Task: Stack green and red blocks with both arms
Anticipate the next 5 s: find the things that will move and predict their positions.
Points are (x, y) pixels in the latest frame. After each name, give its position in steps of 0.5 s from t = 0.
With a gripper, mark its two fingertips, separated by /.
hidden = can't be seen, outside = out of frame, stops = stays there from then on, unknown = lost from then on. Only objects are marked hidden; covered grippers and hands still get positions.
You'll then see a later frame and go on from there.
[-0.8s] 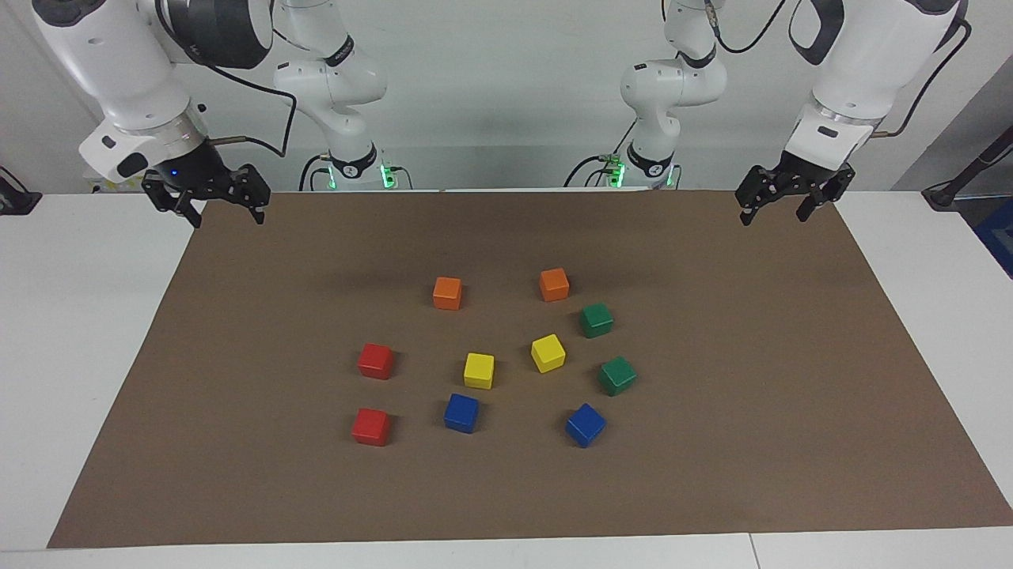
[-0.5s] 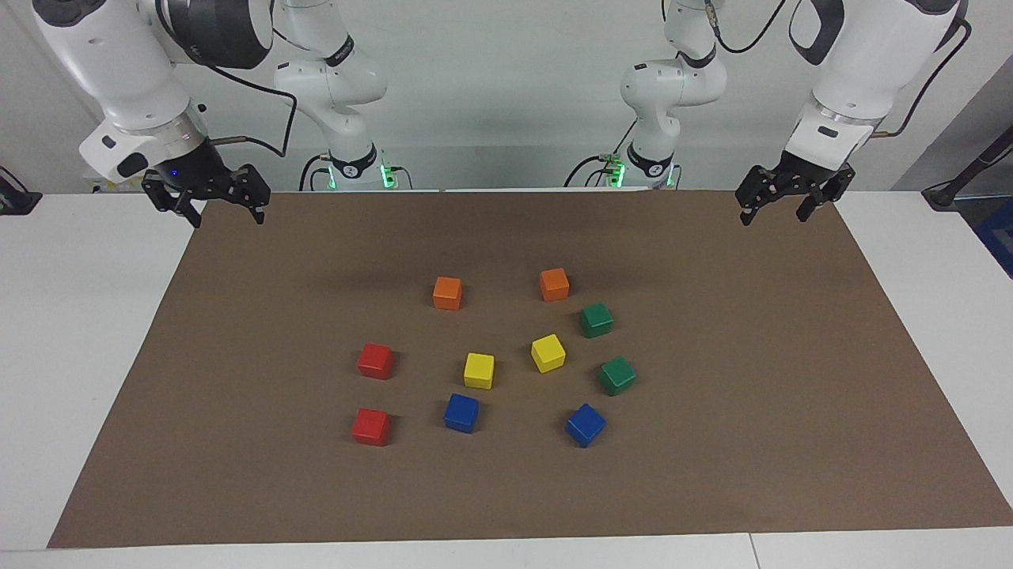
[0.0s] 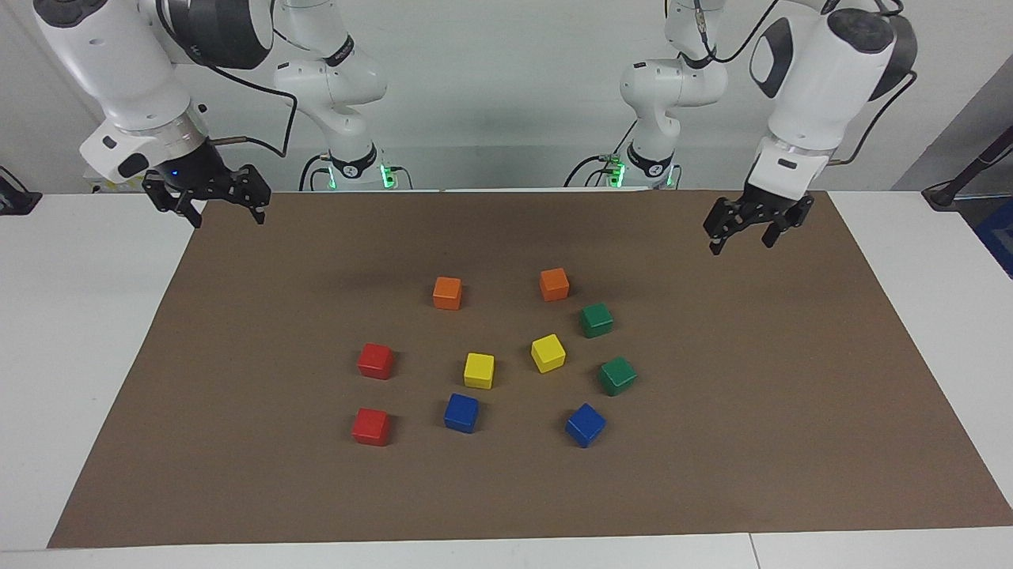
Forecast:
red block: (375, 360) (375, 360) (375, 360) (375, 360) (374, 360) (360, 359) (311, 352) (262, 351) stops
green block: (595, 319) (595, 319) (595, 319) (593, 319) (613, 321) (729, 333) (752, 342) stops
robot's left gripper: (717, 251)/(766, 244) (616, 309)/(657, 301) (590, 326)/(629, 316) (580, 334)/(617, 323) (580, 328)/(600, 320) (717, 338)/(741, 335) (736, 347)/(760, 346) (728, 346)/(768, 345) (668, 355)/(707, 338) (618, 395)/(651, 371) (606, 398)/(637, 375)
robot's right gripper: (200, 223)/(258, 220) (249, 244)/(303, 247) (326, 316)/(372, 324) (341, 342)/(383, 352) (348, 351)/(390, 360) (358, 356)/(382, 361) (295, 344)/(321, 346) (254, 350)/(280, 350) (241, 343)/(287, 341) (283, 349)/(335, 354) (341, 416)/(390, 425)

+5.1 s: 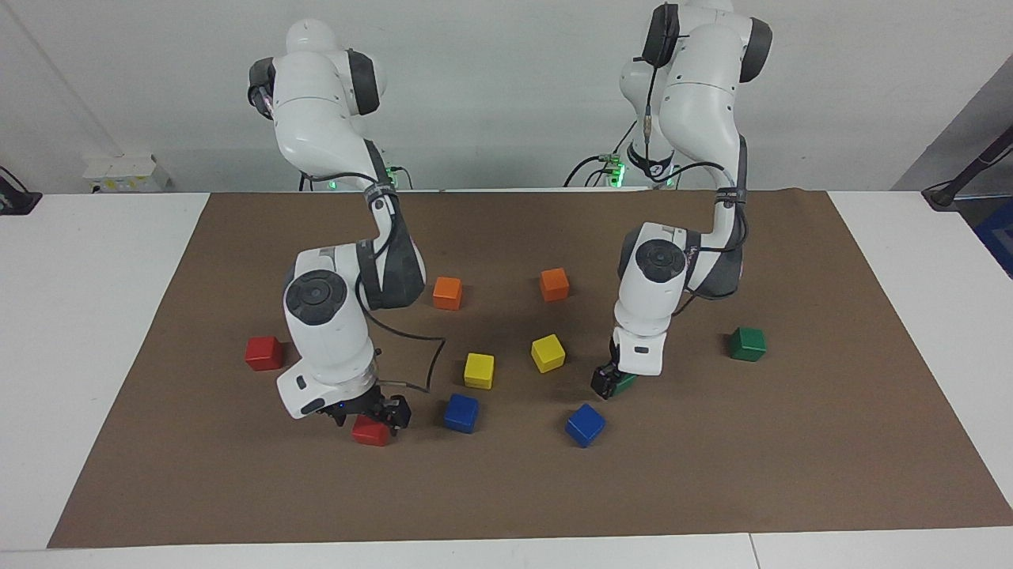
red block: (370, 427) (370, 427) (369, 427) (337, 399) (268, 353) (251, 342) stops
green block: (617, 375) (668, 349) (751, 334) (763, 334) stops
robot's left gripper: (606, 397)/(634, 375) (670, 356)/(694, 346) (759, 337)/(786, 338) (749, 343)/(775, 346) (753, 344)/(780, 346) (746, 339)/(792, 343) (798, 271)/(851, 272) (764, 244)/(815, 240) (767, 232)/(818, 228) (766, 220)/(817, 216) (761, 219)/(813, 216)
robot's right gripper: (343, 423)/(392, 432) (345, 438)/(392, 447) (357, 442)/(384, 447) (324, 409)/(354, 411) (243, 357)/(273, 355) (240, 356)/(268, 356) (240, 359)/(268, 359) (224, 344)/(272, 345) (207, 267)/(263, 263) (212, 229)/(268, 225) (206, 228)/(264, 226)

